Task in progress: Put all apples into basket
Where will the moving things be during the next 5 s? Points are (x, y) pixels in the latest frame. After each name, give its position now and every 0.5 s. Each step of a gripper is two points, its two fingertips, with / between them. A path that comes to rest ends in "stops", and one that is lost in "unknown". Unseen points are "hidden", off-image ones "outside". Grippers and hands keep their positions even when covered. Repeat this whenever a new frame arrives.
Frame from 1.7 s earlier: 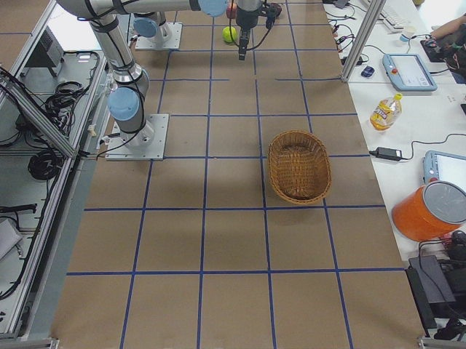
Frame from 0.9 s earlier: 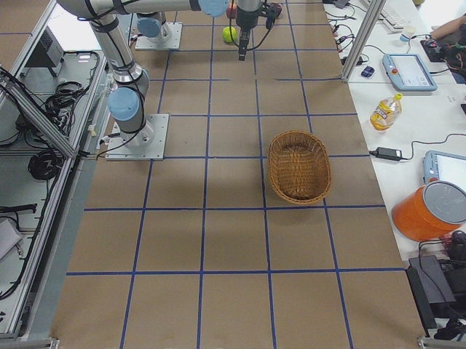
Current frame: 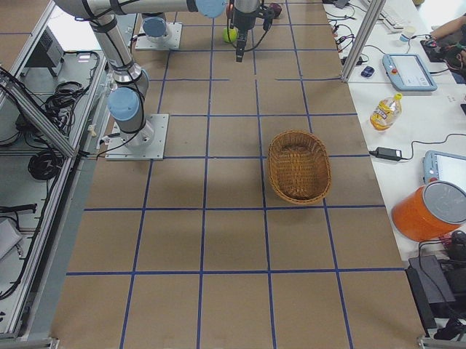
green apple: (230, 34) (230, 34) (230, 34) (232, 35) (248, 39) (257, 53) (257, 71) stops
robot's left gripper: (233, 19)/(232, 27) (231, 25)/(230, 33) (229, 29)/(228, 37) (231, 30)/(231, 38) (247, 28)/(249, 36) (256, 49)/(260, 56) (254, 68)/(258, 76) (255, 56)/(259, 66) (255, 21)/(258, 30) outside/(243, 6) outside/(236, 2)
robot's right gripper: (242, 46)/(239, 61) (240, 49)/(237, 63) (239, 48)/(237, 63) (239, 48)/(236, 63) (239, 49)/(236, 63) (239, 50)/(236, 64) (239, 51)/(236, 65) (239, 54)/(236, 68) (251, 59)/(247, 73) (259, 51)/(253, 64) (262, 53)/(256, 64)

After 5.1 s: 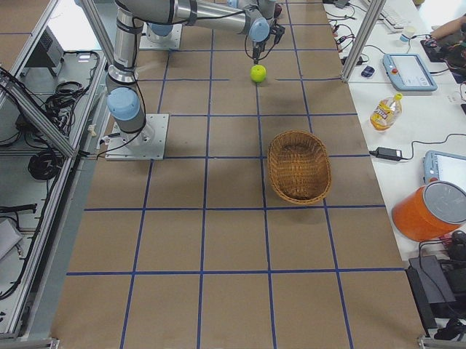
green apple: (258, 73) (258, 73) (258, 73) (266, 82) (277, 95) (287, 109) (291, 152) (292, 171) (293, 178) stops
red apple: hidden hidden (232, 10) (238, 11) (246, 12) (254, 14) (258, 44) (257, 59) (256, 66) (254, 73) (254, 73)
robot's left gripper: outside/(235, 4) (235, 6)/(232, 13) (230, 11)/(227, 18) (234, 7)/(231, 14) outside/(242, 5) (250, 13)/(253, 20) (255, 46)/(258, 54) (250, 66)/(253, 74) (249, 69)/(252, 78) (256, 51)/(260, 60) (259, 12)/(263, 18)
robot's right gripper: (262, 56)/(255, 67) (261, 63)/(255, 73) (262, 68)/(255, 78) (261, 68)/(255, 77) (275, 65)/(267, 75) (292, 100)/(286, 112) (294, 149)/(291, 164) (295, 172)/(294, 188) (298, 178)/(297, 193) (300, 169)/(300, 186) (299, 131)/(300, 147)

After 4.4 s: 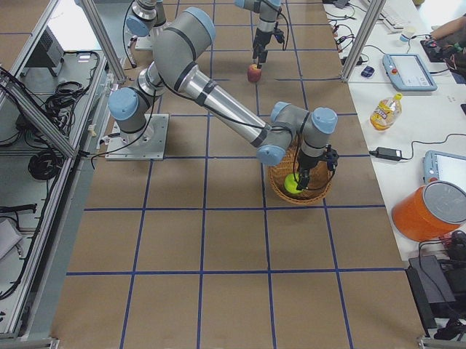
green apple: (294, 183) (294, 180) (294, 177) stops
red apple: (254, 73) (254, 73) (254, 73) (254, 73) (254, 73) (254, 73) (254, 73) (254, 73) (266, 78) (280, 85) (286, 116)
robot's left gripper: (254, 56)/(259, 65) (258, 16)/(262, 23) outside/(269, 6) outside/(269, 6) (275, 2)/(270, 11) (275, 4)/(271, 12) (273, 9)/(269, 16) (273, 9)/(269, 15) (271, 11)/(269, 18) (268, 31)/(270, 40) (255, 63)/(257, 72)
robot's right gripper: (300, 172)/(299, 189) (300, 138)/(301, 154) (292, 102)/(293, 118) (280, 69)/(278, 83) (264, 56)/(260, 68) (256, 60)/(252, 71) (254, 64)/(251, 75) (253, 67)/(250, 77) (259, 65)/(256, 74) (279, 76)/(274, 87) (286, 107)/(283, 120)

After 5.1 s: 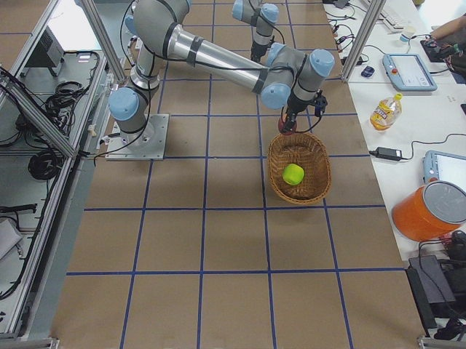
green apple: (293, 174) (293, 174) (293, 175) (299, 176) (307, 178) (311, 178) stops
red apple: (287, 126) (287, 139) (288, 153) (290, 159) (293, 164) stops
robot's left gripper: (251, 67)/(253, 76) (251, 66)/(253, 76) (253, 38)/(257, 48) (243, 2)/(246, 11) outside/(241, 1) outside stops
robot's right gripper: (285, 116)/(283, 129) (284, 134)/(282, 148) (285, 149)/(284, 164) (286, 154)/(285, 168) (289, 158)/(291, 172) (291, 160)/(292, 174) (285, 151)/(286, 168) (282, 110)/(281, 127) (277, 73)/(275, 87) (270, 67)/(268, 80) (262, 62)/(260, 75)

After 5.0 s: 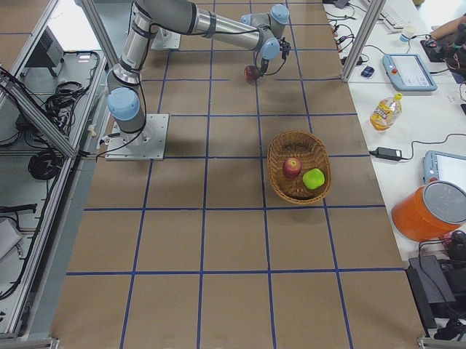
dark purple-red apple: (252, 73) (253, 72) (254, 70) (260, 77) (273, 94) (286, 111) (292, 124) (292, 134) (293, 145) stops
robot's right gripper: (262, 62)/(260, 75) (255, 66)/(253, 78) (252, 66)/(249, 78) (260, 64)/(257, 74) (284, 74)/(279, 85) (291, 108)/(288, 121) (291, 127)/(290, 140) (291, 137)/(291, 151) (291, 141)/(290, 155) (288, 128)/(287, 144) (269, 87)/(267, 103)

